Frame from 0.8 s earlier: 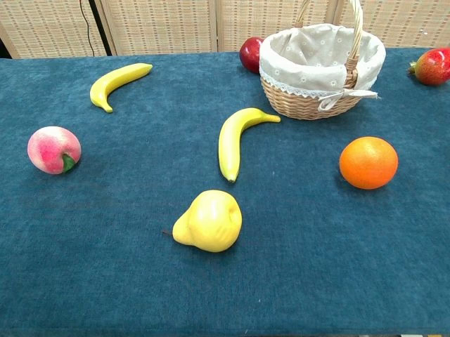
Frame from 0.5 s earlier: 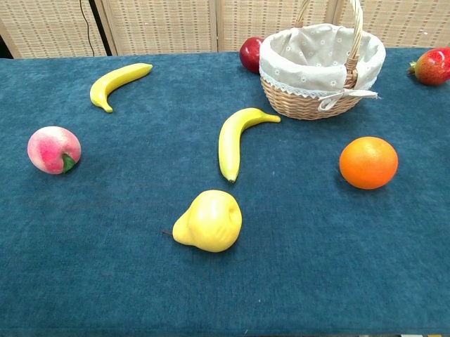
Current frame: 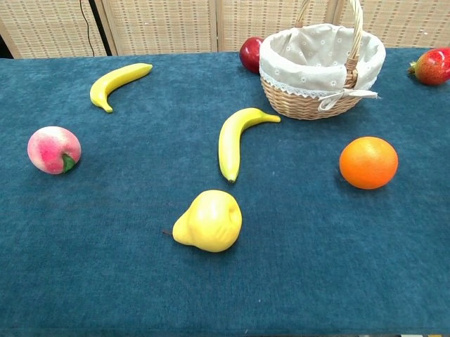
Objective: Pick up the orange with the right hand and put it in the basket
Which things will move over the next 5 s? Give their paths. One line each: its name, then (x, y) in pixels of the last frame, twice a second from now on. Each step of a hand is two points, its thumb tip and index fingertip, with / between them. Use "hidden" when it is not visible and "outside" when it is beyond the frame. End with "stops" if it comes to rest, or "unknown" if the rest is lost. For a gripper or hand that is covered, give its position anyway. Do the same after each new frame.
orange: (368, 163) (368, 163) (368, 163) (366, 160) (373, 163) (396, 156) (410, 136) (402, 136) (375, 125) (326, 105) (298, 80)
five-fingered robot hand: outside (449, 237)/(424, 140) (444, 234)/(378, 140) (412, 223)/(357, 135) (391, 210)/(353, 141) (397, 189)/(372, 141) (410, 173)/(382, 120) (404, 178)/(367, 120) (378, 168)/(339, 109) (332, 143)/(298, 88) (304, 116)/(275, 62)

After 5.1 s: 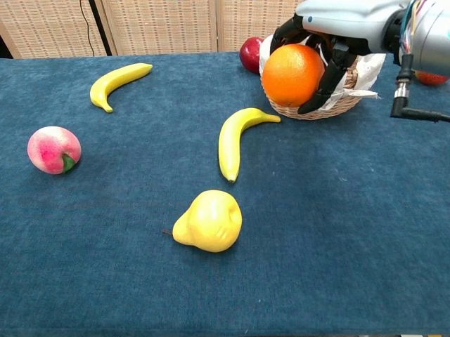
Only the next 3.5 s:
orange: (293, 75) (287, 51) (282, 35) (279, 24) (284, 25) (314, 71) (309, 80) (299, 78)
five-fingered robot hand: (300, 111)/(271, 57) (292, 85)/(269, 33) (286, 66)/(266, 17) (283, 54)/(264, 8) (290, 46)/(269, 0) (300, 48)/(271, 0) (330, 59)/(294, 6) (427, 37)/(415, 6)

